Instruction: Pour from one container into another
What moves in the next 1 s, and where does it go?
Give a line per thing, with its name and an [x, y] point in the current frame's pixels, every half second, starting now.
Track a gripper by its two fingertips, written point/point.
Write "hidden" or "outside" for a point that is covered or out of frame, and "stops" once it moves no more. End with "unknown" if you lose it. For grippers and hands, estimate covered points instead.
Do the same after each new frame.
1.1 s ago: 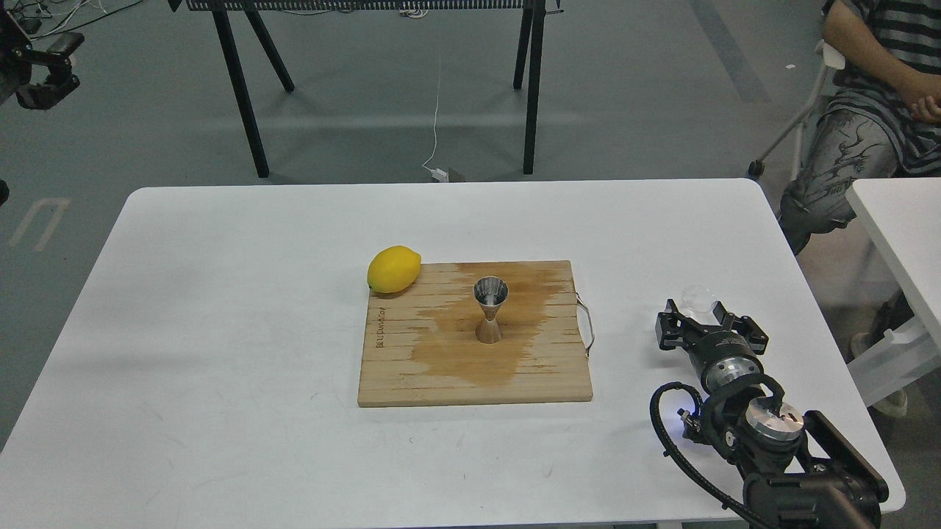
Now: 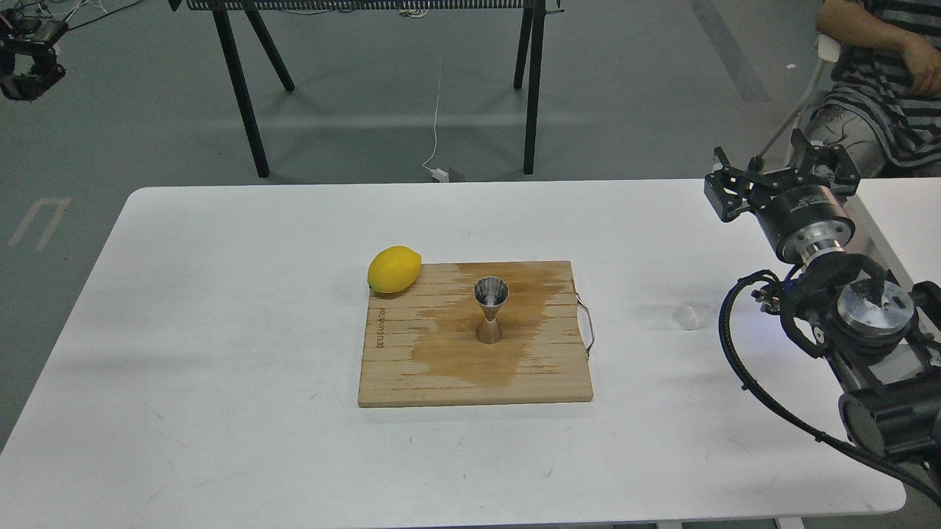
robot's left gripper: outside/[54, 21] outside/[143, 41] [143, 61]/[197, 116]
robot's right gripper: [797, 141]/[725, 155] [749, 55]/[681, 97] [806, 89]/[737, 131]

